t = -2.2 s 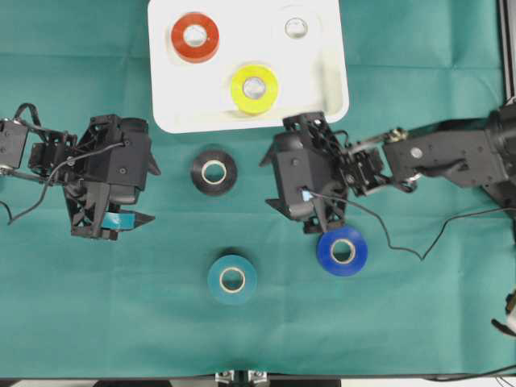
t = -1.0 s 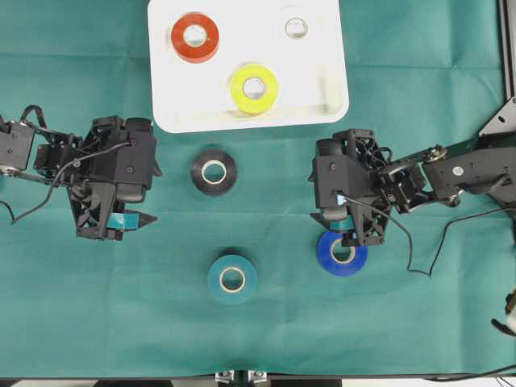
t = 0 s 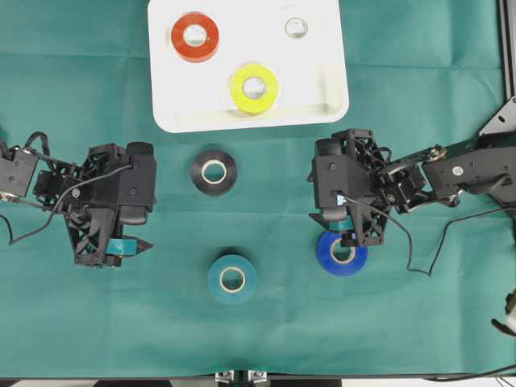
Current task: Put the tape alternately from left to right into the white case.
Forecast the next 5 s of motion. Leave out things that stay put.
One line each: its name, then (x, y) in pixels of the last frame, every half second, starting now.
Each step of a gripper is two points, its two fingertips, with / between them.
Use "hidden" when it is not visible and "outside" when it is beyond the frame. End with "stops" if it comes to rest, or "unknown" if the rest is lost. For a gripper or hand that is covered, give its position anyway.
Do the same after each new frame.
black tape roll: (214, 172) (214, 172) (214, 172) (214, 172) (214, 172) (214, 172) (214, 172) (214, 172) hidden (210, 169) (207, 133)
robot's left gripper: (154, 201)/(149, 245) (192, 201)/(182, 244) (205, 180)/(196, 221) (213, 176)/(203, 217) (214, 172)/(204, 212) (216, 170)/(207, 210) (216, 172)/(209, 210) (212, 188)/(212, 191) (215, 193)/(214, 196) (210, 189)/(210, 192) (212, 139)/(211, 142)

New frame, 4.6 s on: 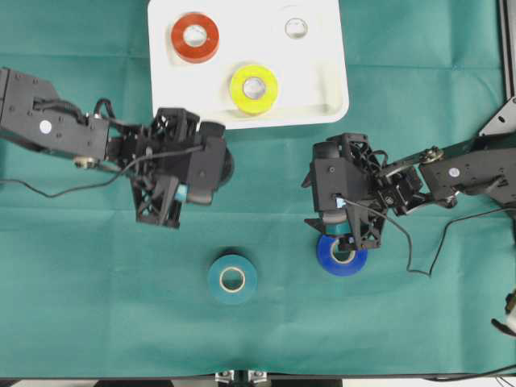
black tape roll: (210, 164) (207, 127) (203, 89) stops
robot's left gripper: (211, 183)/(210, 186) (212, 133)/(211, 136) (206, 100)/(206, 103) (207, 100)/(207, 103) (208, 84)/(205, 119) (208, 88)/(204, 124) (211, 127)/(203, 163) (203, 171)/(194, 207) (197, 194)/(191, 229) (195, 202)/(190, 238) (195, 202)/(190, 238)

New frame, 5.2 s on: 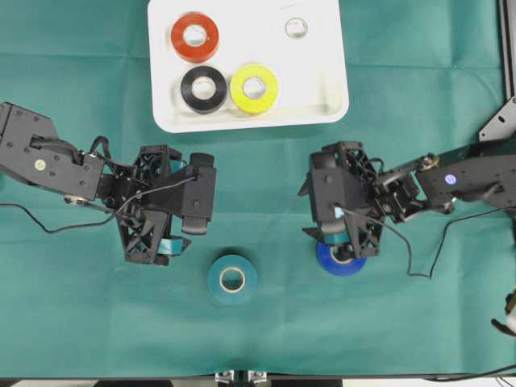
blue tape roll: (342, 252) (342, 252) (342, 252) (342, 252) (341, 250) (340, 247) (327, 239) (316, 209) (305, 157) (308, 108) (314, 83)
robot's right gripper: (304, 234)/(303, 190) (323, 251)/(321, 208) (342, 258)/(341, 216) (346, 251)/(348, 210) (341, 248)/(343, 212) (340, 237)/(341, 223) (326, 232)/(326, 217) (314, 200)/(315, 185) (304, 150)/(306, 134) (308, 97)/(312, 82) (318, 68)/(324, 54)

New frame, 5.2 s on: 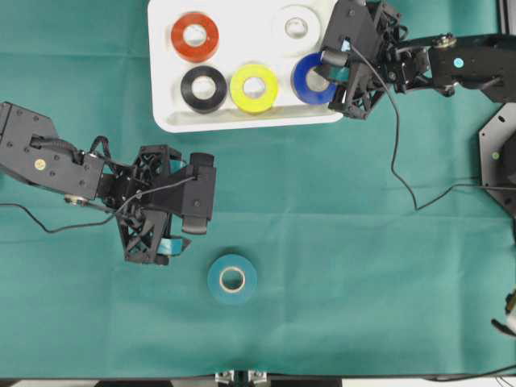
blue tape roll: (316, 79) (313, 83) (306, 83) (301, 80) stops
robot's left gripper: (194, 202)/(190, 237) (194, 202)/(189, 237) (194, 202)/(189, 237) (193, 202)/(188, 237) (193, 202)/(188, 237) (193, 202)/(188, 237) (193, 202)/(188, 237) (193, 202)/(188, 237) (192, 202)/(189, 238) (201, 221)/(201, 256) (212, 233)/(219, 267)
robot's right gripper: (318, 70)/(324, 57) (311, 75)/(316, 62) (308, 84)/(321, 54) (306, 89)/(323, 50) (303, 101)/(317, 61) (306, 139)/(313, 96) (310, 182)/(310, 137) (315, 203)/(312, 158) stops

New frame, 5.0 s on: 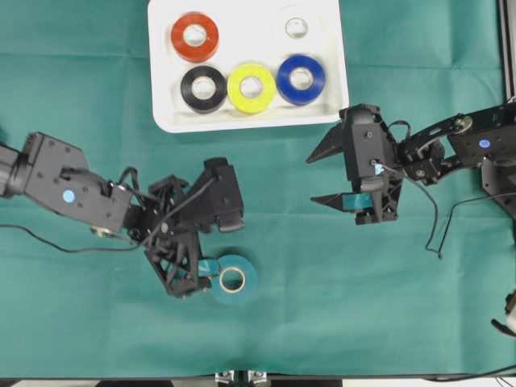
teal tape roll: (232, 279) (232, 279) (232, 279) (232, 279) (232, 279) (232, 277) (229, 280) (225, 271) (221, 253) (226, 217) (232, 166)
robot's left gripper: (212, 233)/(218, 267) (229, 244)/(240, 277) (219, 245)/(232, 277) (222, 249)/(234, 281) (221, 249)/(233, 280) (224, 261)/(225, 264) (223, 261)/(224, 264) (219, 265)/(220, 269) (216, 250)/(217, 254) (224, 201)/(225, 204) (230, 152)/(231, 156)

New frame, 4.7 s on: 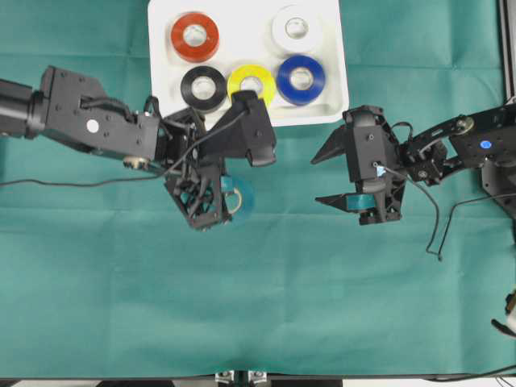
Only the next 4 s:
teal tape roll: (229, 200) (234, 147) (239, 75) (238, 38) (239, 35) stops
robot's left gripper: (227, 186)/(228, 189) (232, 131)/(233, 134) (239, 54)/(240, 58) (237, 18)/(238, 22) (238, 12)/(243, 30) (235, 15)/(241, 41) (227, 62)/(230, 89) (227, 128)/(227, 156) (209, 168)/(208, 196)

